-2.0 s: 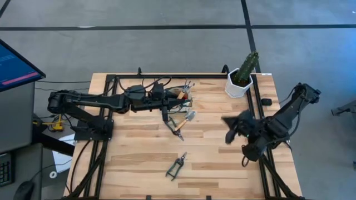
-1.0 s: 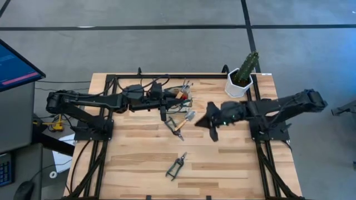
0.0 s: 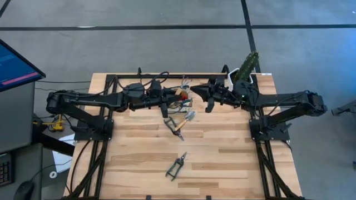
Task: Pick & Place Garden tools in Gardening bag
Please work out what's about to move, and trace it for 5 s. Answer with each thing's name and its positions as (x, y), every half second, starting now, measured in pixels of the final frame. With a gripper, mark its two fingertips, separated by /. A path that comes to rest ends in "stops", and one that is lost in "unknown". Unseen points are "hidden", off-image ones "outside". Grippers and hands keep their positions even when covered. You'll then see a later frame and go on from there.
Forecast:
hand rake with wooden handle: (180, 89) (180, 89) (182, 91) (182, 91) (182, 91) (183, 91) (183, 92) (182, 95) (195, 95) (199, 98) (200, 102)
robot's left gripper: (181, 93)/(182, 95) (181, 93)/(182, 95) (183, 95)/(184, 96) (183, 95)/(184, 96) (183, 95)/(184, 97) (183, 96)/(184, 97) (183, 92)/(184, 95) (179, 89)/(181, 94) (164, 86)/(165, 91) (158, 84)/(159, 89) (158, 84)/(159, 89)
robot's right gripper: (191, 87)/(191, 87) (190, 90)/(191, 85) (188, 89)/(189, 83) (182, 87)/(183, 83) (179, 82)/(179, 80) (179, 82)/(179, 82) (179, 81)/(179, 81) (179, 82)/(179, 82) (192, 80)/(192, 80) (195, 90)/(195, 90) (199, 93)/(199, 93)

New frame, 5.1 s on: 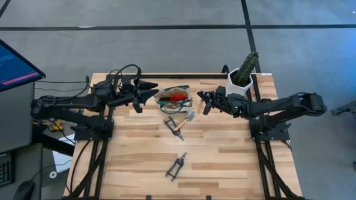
hand rake with wooden handle: (200, 103) (198, 98) (195, 95) (188, 97) (186, 98) (187, 100) (188, 101) (187, 101) (185, 102) stops
robot's right gripper: (198, 93)/(198, 93) (194, 90)/(194, 90) (193, 84)/(193, 84) (185, 85)/(185, 85) (185, 87)/(185, 87) (188, 88)/(188, 88) (191, 89)/(191, 89) (188, 91)/(188, 91) (185, 92)/(185, 91) (179, 98)/(182, 96) (179, 97)/(184, 93)

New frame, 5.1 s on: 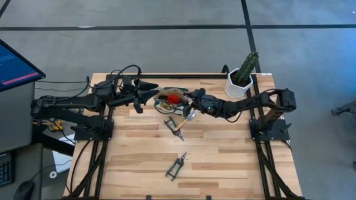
robot's right gripper: (178, 98)/(183, 93) (179, 97)/(184, 93) (177, 99)/(181, 94) (178, 99)/(183, 92) (186, 93)/(190, 86) (198, 98)/(198, 98) (197, 97)/(197, 97) (193, 98)/(193, 98) (189, 100)/(189, 100) (188, 105)/(188, 105) (187, 105)/(187, 105)

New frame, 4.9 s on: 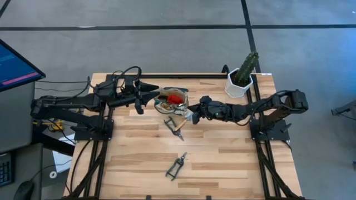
robot's left gripper: (159, 87)/(160, 92) (159, 87)/(160, 92) (159, 87)/(160, 92) (159, 87)/(160, 92) (159, 88)/(160, 93) (160, 90)/(161, 95) (160, 89)/(162, 93) (161, 79)/(161, 79) (165, 87)/(165, 87) (165, 87)/(165, 87) (165, 90)/(165, 90)
robot's right gripper: (188, 107)/(188, 107) (185, 102)/(185, 102) (182, 106)/(182, 106) (180, 109)/(180, 109) (189, 99)/(189, 99) (201, 108)/(201, 108) (196, 117)/(196, 117) (185, 125)/(185, 125) (181, 121)/(181, 121) (176, 122)/(176, 122) (176, 114)/(176, 114)

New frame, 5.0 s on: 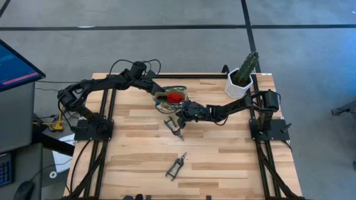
hand rake with wooden handle: (180, 108) (181, 102) (182, 98) (184, 96) (186, 94) (189, 92) (192, 90) (196, 87) stops
beige and green gardening bag: (171, 99) (170, 95) (170, 93) (170, 93) (174, 94) (177, 96) (182, 97) (187, 99) stops
robot's left gripper: (164, 91)/(164, 91) (162, 93)/(162, 94) (161, 92)/(161, 92) (155, 79)/(155, 79) (154, 91)/(154, 91) (164, 106)/(164, 106) (172, 110)/(172, 110) (181, 117)/(181, 117) (183, 114)/(183, 114) (172, 102)/(172, 102) (166, 90)/(166, 90)
robot's right gripper: (176, 113)/(176, 113) (178, 104)/(178, 104) (178, 101)/(178, 101) (180, 103)/(180, 103) (180, 108)/(180, 108) (183, 111)/(183, 111) (194, 107)/(194, 107) (203, 103)/(203, 103) (203, 104)/(203, 104) (204, 104)/(204, 104) (198, 117)/(198, 117)

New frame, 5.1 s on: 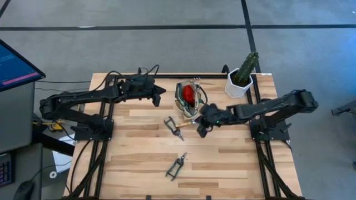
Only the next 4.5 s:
beige and green gardening bag: (188, 99) (188, 99) (190, 98) (192, 96) stops
robot's left gripper: (166, 90)/(166, 90) (166, 90)/(166, 90) (166, 91)/(166, 91) (166, 92)/(166, 92) (166, 85)/(166, 85) (171, 87)/(171, 87) (176, 76)/(176, 76) (183, 81)/(183, 81) (180, 80)/(180, 80) (183, 88)/(183, 88)
robot's right gripper: (195, 120)/(195, 120) (181, 126)/(181, 126) (187, 118)/(187, 118) (199, 112)/(199, 112) (205, 114)/(205, 114) (205, 114)/(205, 114) (208, 114)/(208, 114) (206, 109)/(206, 109) (208, 114)/(208, 114) (204, 103)/(204, 103)

